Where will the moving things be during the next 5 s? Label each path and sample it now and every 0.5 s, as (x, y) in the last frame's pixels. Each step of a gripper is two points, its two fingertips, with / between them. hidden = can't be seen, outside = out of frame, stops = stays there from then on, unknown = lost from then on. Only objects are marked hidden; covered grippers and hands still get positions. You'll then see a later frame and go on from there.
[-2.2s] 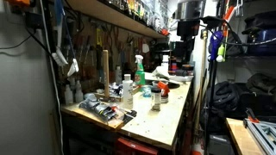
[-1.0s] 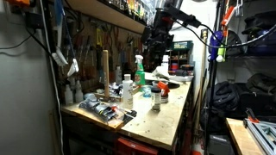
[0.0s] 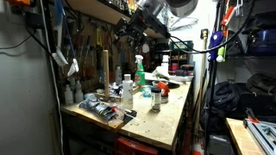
wooden-handled hammer: (107, 77) (107, 77) (107, 77) (107, 77) (107, 77) (107, 77) (107, 77) (105, 77) (107, 71) (113, 66) (121, 63)
gripper: (130, 51)/(115, 45) (122, 52)/(109, 49) (121, 52)/(108, 48) (120, 52)/(108, 49) (114, 54)/(101, 52) (112, 54)/(99, 53) (106, 55)/(99, 55) (104, 55)/(101, 55) (106, 47)/(103, 46) (110, 42)/(107, 41) (120, 40)/(117, 39)

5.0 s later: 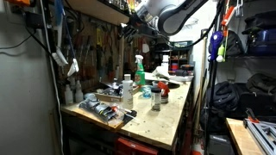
wooden-handled hammer: (121, 63) (131, 59) (141, 56) (151, 57) (154, 59) (163, 59) (166, 60) (170, 61) (180, 63) (185, 65) (181, 65)
gripper: (120, 40)/(117, 39) (131, 35)/(128, 35) (141, 34)/(138, 34) (149, 35)/(147, 34) (152, 39)/(150, 39) (159, 39)/(158, 40) (163, 39)/(161, 40) (164, 41)/(163, 41) (175, 43)/(174, 44) (181, 45)/(181, 45) (177, 45)/(176, 46)

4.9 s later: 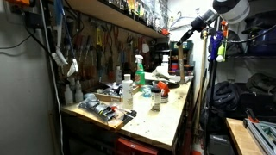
wooden-handled hammer: (182, 65) (178, 65) (177, 67) (177, 69) (179, 70) (176, 70) (176, 71) (176, 73) (177, 75) (178, 77) (179, 79)
gripper: (178, 45)/(177, 46) (174, 45)/(173, 46) (172, 47)/(171, 49) (172, 52)/(171, 53) (173, 52)/(173, 53) (171, 50)/(170, 52) (168, 52)/(167, 54) (170, 55)/(169, 57) (169, 59)/(169, 61) (170, 62)/(170, 65) (172, 65)/(173, 68)

